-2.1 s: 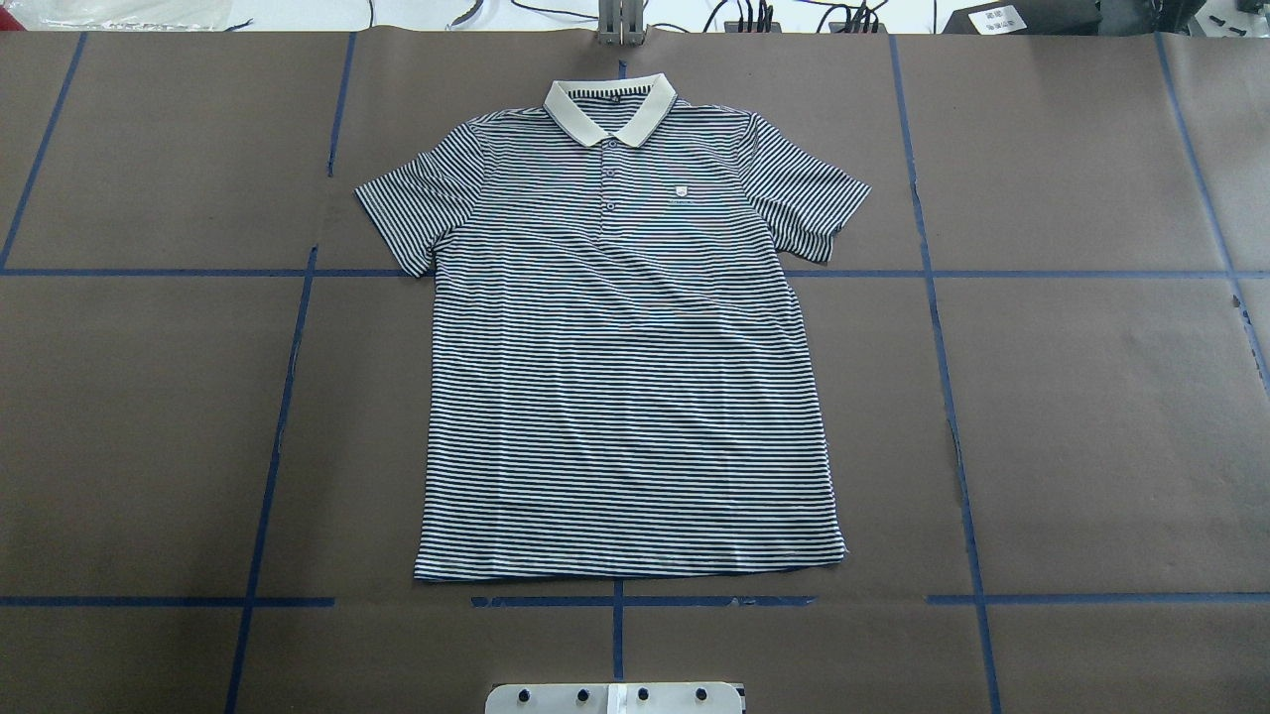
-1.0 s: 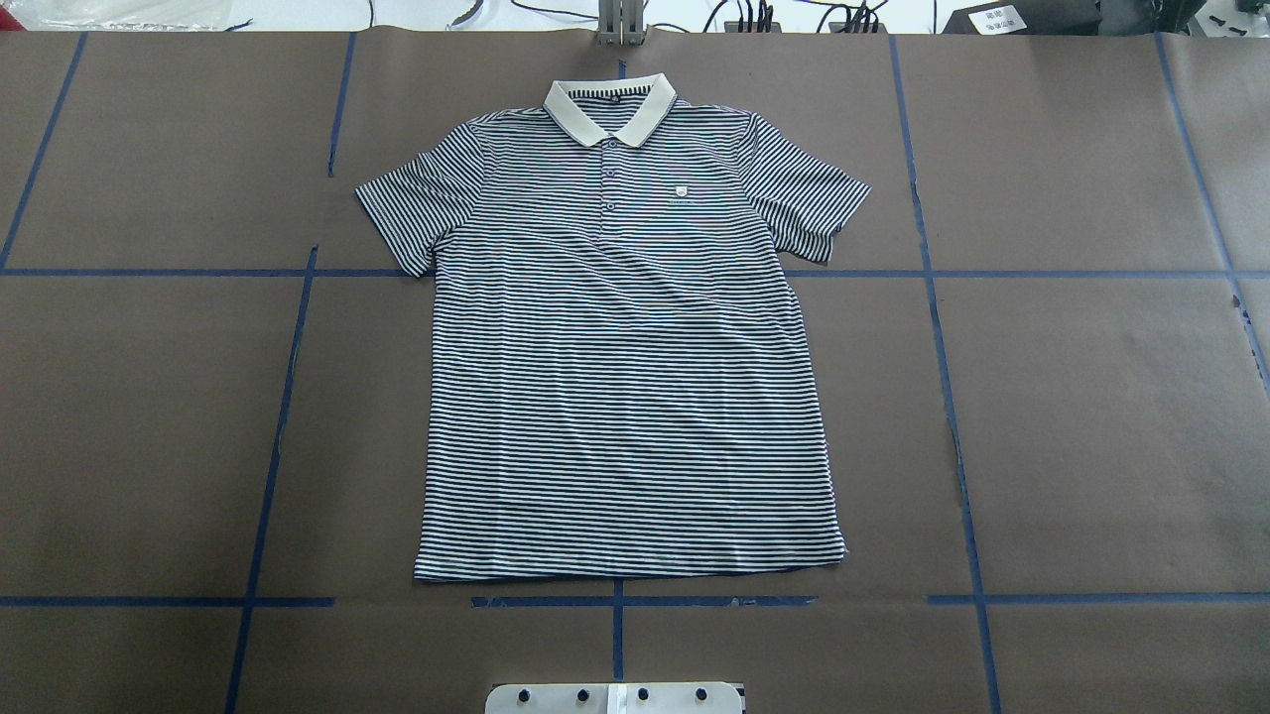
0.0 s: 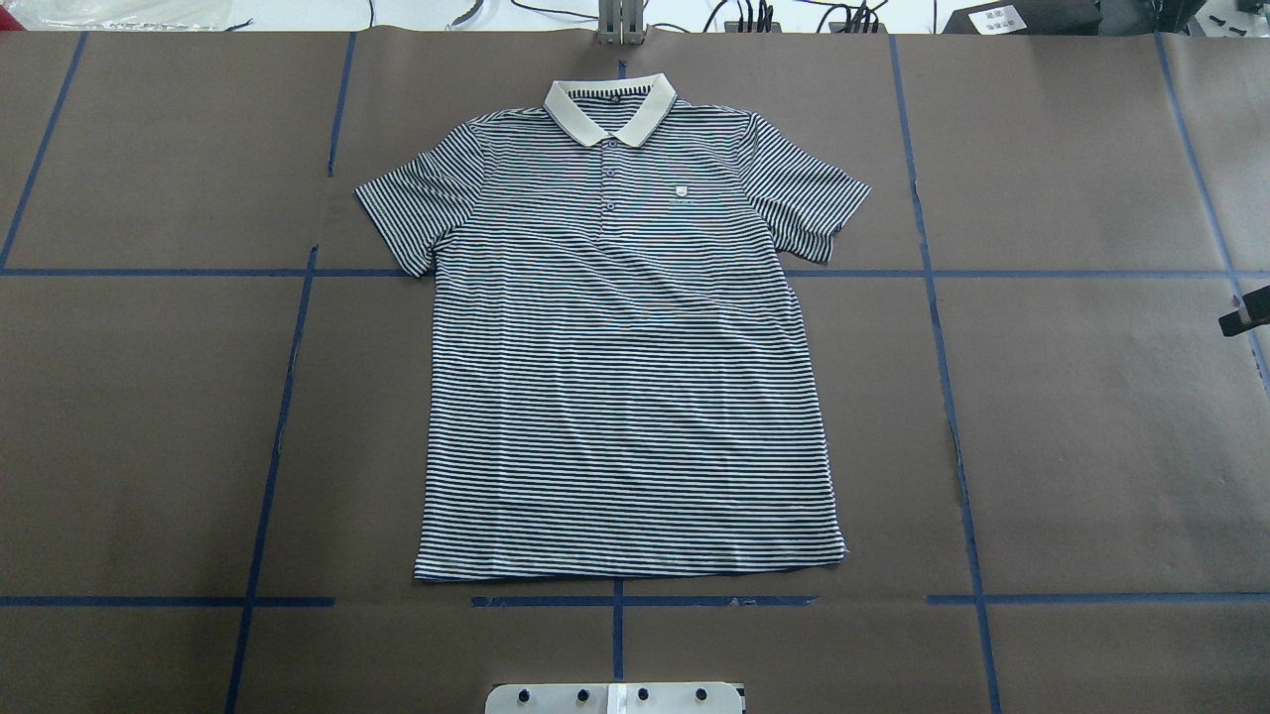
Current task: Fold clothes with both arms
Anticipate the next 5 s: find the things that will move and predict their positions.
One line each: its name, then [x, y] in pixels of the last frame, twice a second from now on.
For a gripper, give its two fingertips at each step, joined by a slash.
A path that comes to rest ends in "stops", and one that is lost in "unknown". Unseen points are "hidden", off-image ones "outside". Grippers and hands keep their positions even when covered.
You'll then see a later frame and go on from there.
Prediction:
robot's right gripper: [1223, 328]/outside [1098, 325]/[1158, 340] [1005, 307]/[1065, 326] [904, 229]/[959, 256] [863, 182]/[910, 208] [846, 172]/[890, 194] [840, 175]/[882, 195] [844, 179]/[871, 192] [846, 177]/[846, 178] [787, 173]/[788, 173] [717, 154]/[717, 155]

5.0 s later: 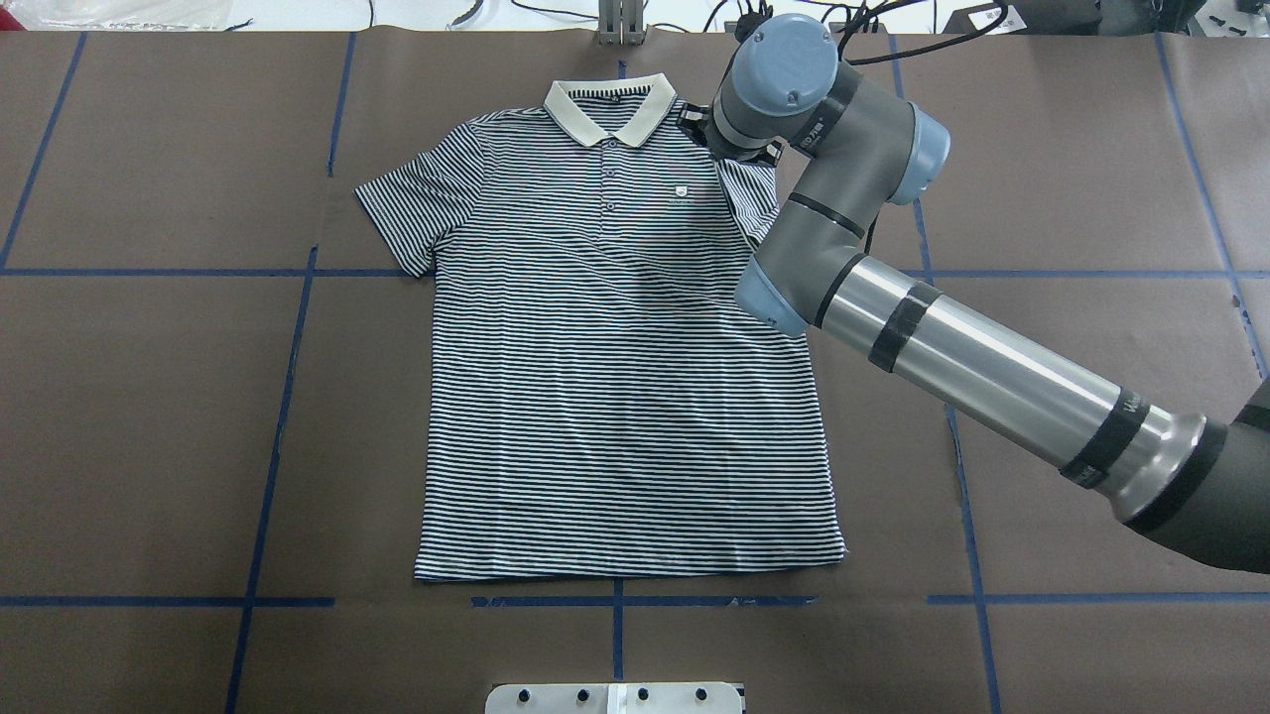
robot's left gripper: outside outside outside/[33, 220] [243, 205]/[313, 189] [333, 171]/[391, 159] [344, 175]/[393, 170] [338, 181]/[384, 177] [338, 185]/[381, 181] [344, 193]/[386, 190] [352, 199]/[387, 197] [382, 195]/[384, 195]
robot's right gripper: [716, 154]/[716, 154] [706, 150]/[711, 152] [681, 131]/[732, 153] [709, 143]/[773, 173] [728, 156]/[792, 186] stops

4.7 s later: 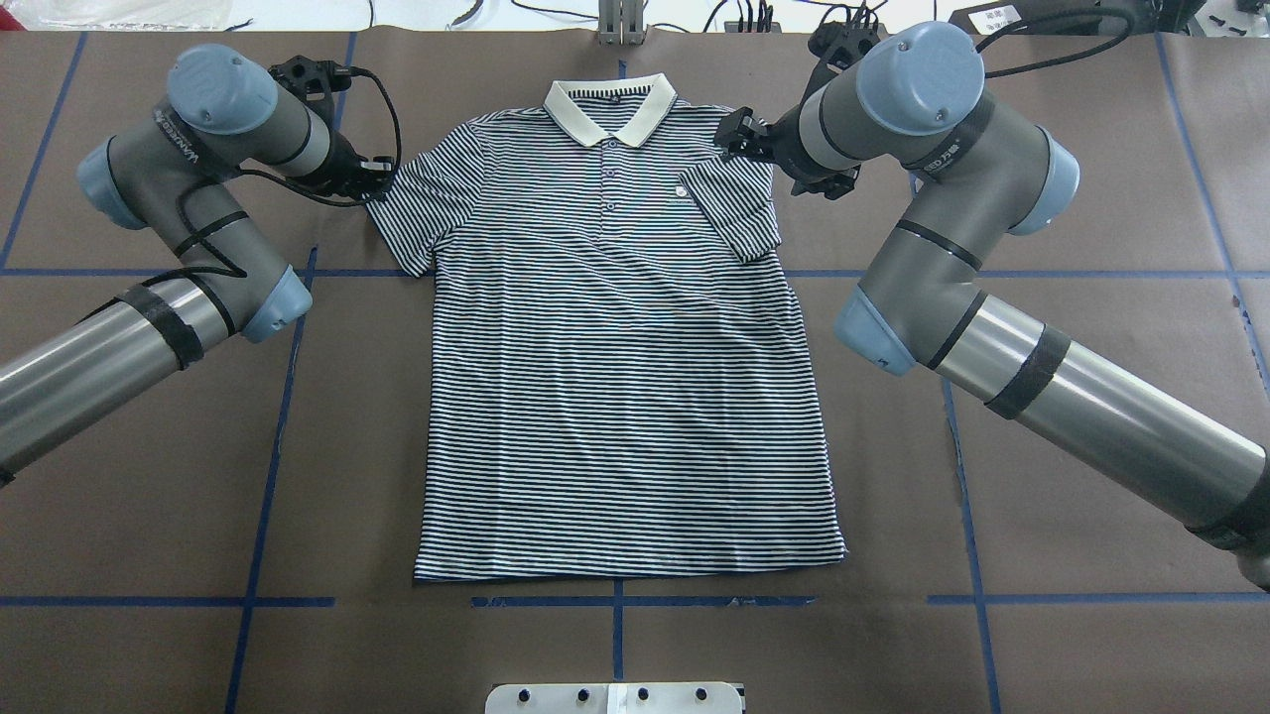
robot's left gripper: [362, 198]/[387, 197] [395, 189]/[397, 189] [460, 168]/[461, 168] [490, 162]/[491, 162] [484, 166]/[514, 161] [491, 242]/[549, 229] [467, 296]/[523, 283] [465, 304]/[522, 291] [467, 309]/[525, 295] [463, 312]/[520, 298] [458, 314]/[515, 301]
robot's right gripper: [728, 156]/[792, 186] [729, 157]/[792, 187] [729, 157]/[793, 187] [733, 161]/[797, 191] [733, 165]/[797, 195] [723, 227]/[784, 262] [740, 399]/[803, 437] [799, 492]/[861, 531] [804, 531]/[858, 565] [806, 544]/[853, 572] [828, 553]/[835, 557]

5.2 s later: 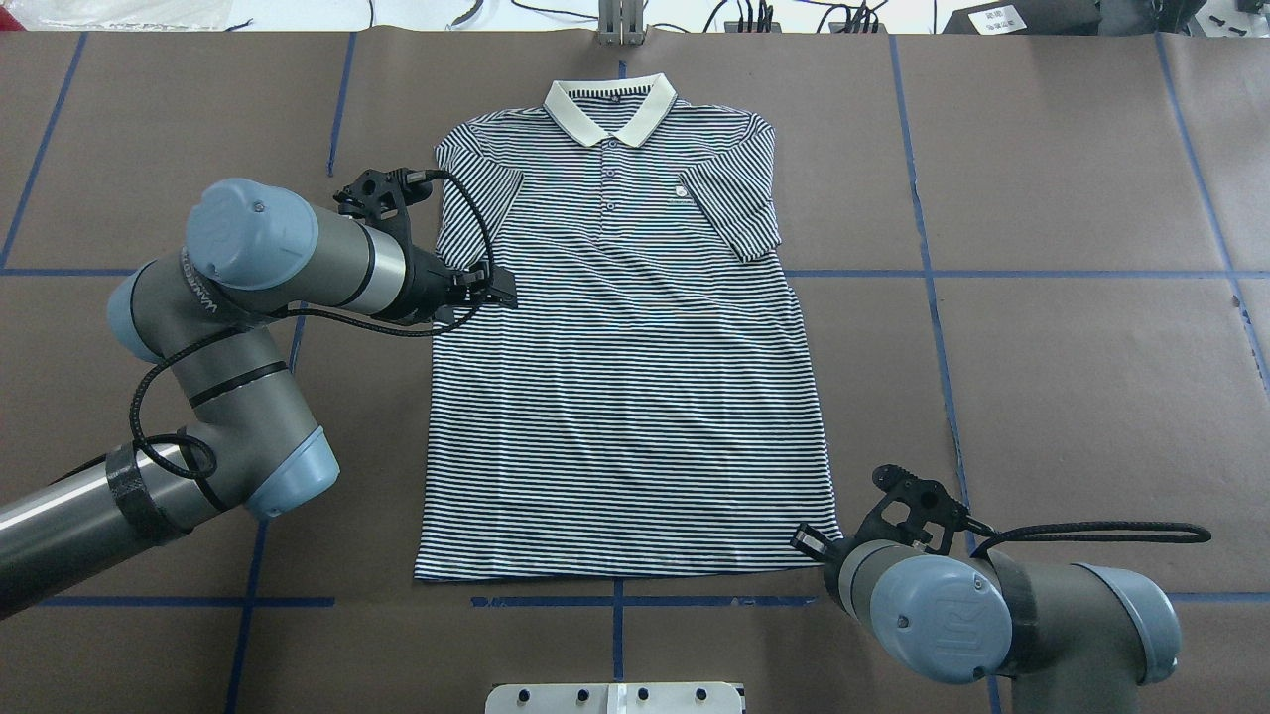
robot's left gripper: [457, 315]/[514, 301] [453, 361]/[510, 346] [446, 471]/[504, 453] [417, 540]/[475, 523] [404, 559]/[461, 544] [409, 566]/[457, 554] [421, 564]/[441, 558] [411, 566]/[436, 560] [412, 569]/[431, 564] stops

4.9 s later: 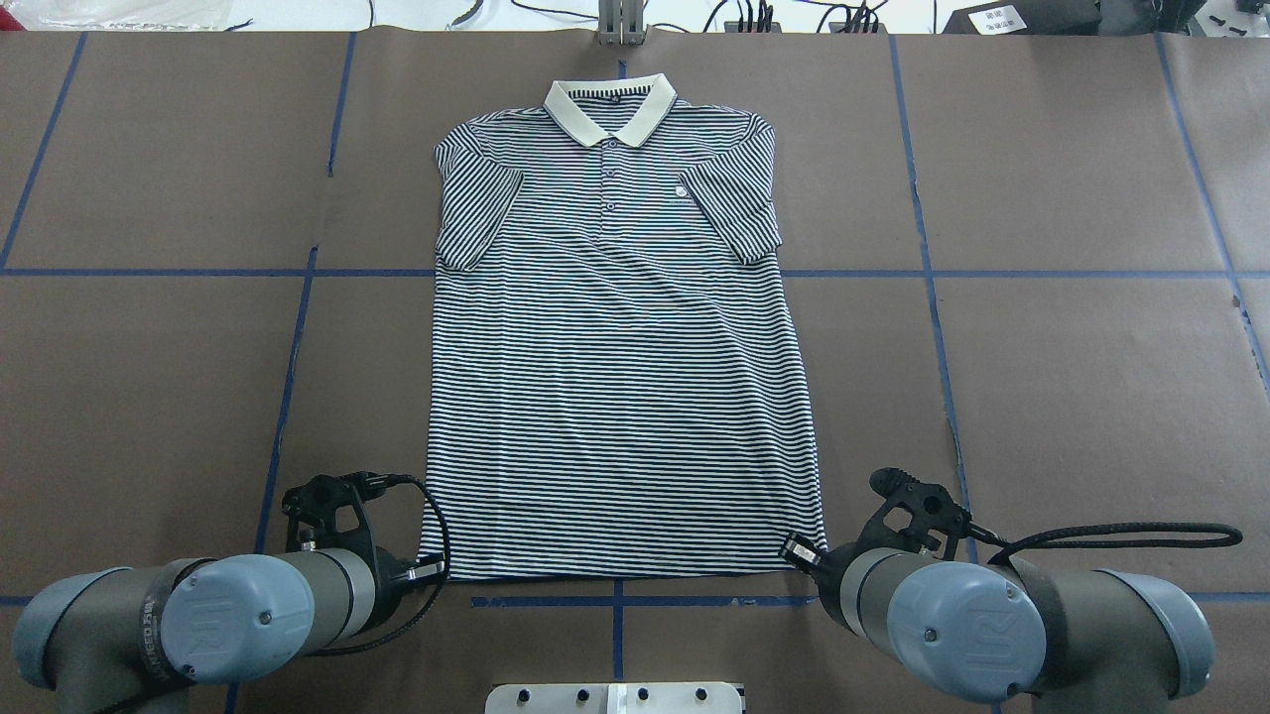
striped polo shirt: [619, 341] [616, 367] [613, 392] [617, 404] [615, 347] [614, 322] [614, 297] [613, 280] stops
robot's left gripper: [414, 573]/[428, 570] [424, 573]/[425, 572] [392, 622]/[393, 622] [399, 645]/[400, 645] [409, 457]/[410, 457] [413, 285]/[414, 285] [408, 209]/[409, 209] [421, 194]/[422, 194] [421, 193]/[422, 193] [418, 193]/[430, 190] [422, 193]/[436, 188]
robot's right gripper: [815, 566]/[816, 567] [812, 566]/[813, 567] [834, 617]/[836, 618] [852, 611]/[853, 612] [828, 443]/[830, 444] [814, 289]/[815, 289] [798, 212]/[799, 212] [782, 198]/[783, 199] [774, 192]/[789, 201] [775, 183]/[788, 191] [763, 177]/[777, 187]

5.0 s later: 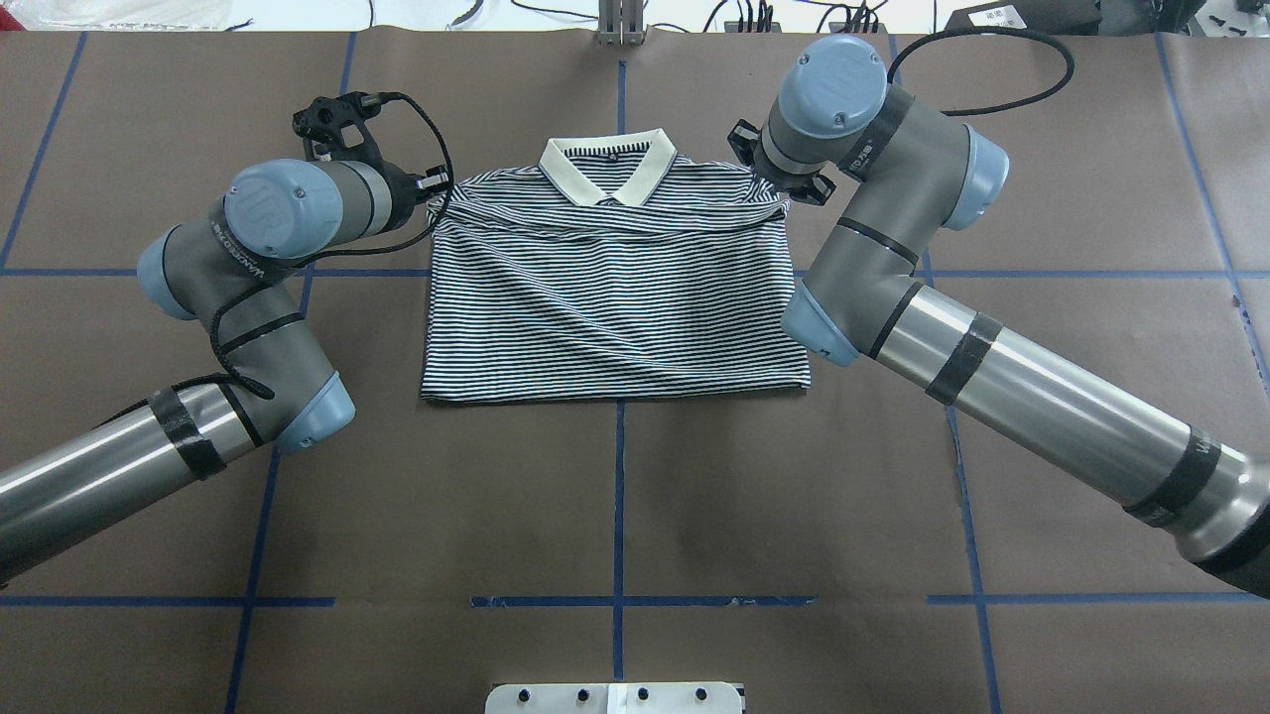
striped polo shirt: [613, 280] [613, 280] [613, 280] [613, 280] [613, 280] [613, 280] [613, 280] [633, 297] [699, 387] [750, 465] [750, 479]
robot's left gripper: [422, 193]/[436, 188] [422, 216]/[440, 210] [433, 226]/[453, 219] [439, 231]/[459, 225] [441, 230]/[461, 224] [442, 229]/[462, 222] [439, 229]/[459, 222] [440, 227]/[460, 220] [444, 238]/[464, 231] [465, 283]/[487, 274] [498, 404]/[524, 390]
robot's right gripper: [762, 178]/[776, 188] [773, 215]/[799, 234] [761, 268]/[793, 295] [774, 329]/[810, 359] [780, 364]/[816, 391] [791, 374]/[814, 391] [793, 381]/[793, 381] [818, 394]/[818, 394] [907, 541]/[907, 541] [925, 704]/[927, 706] [904, 595]/[971, 639]

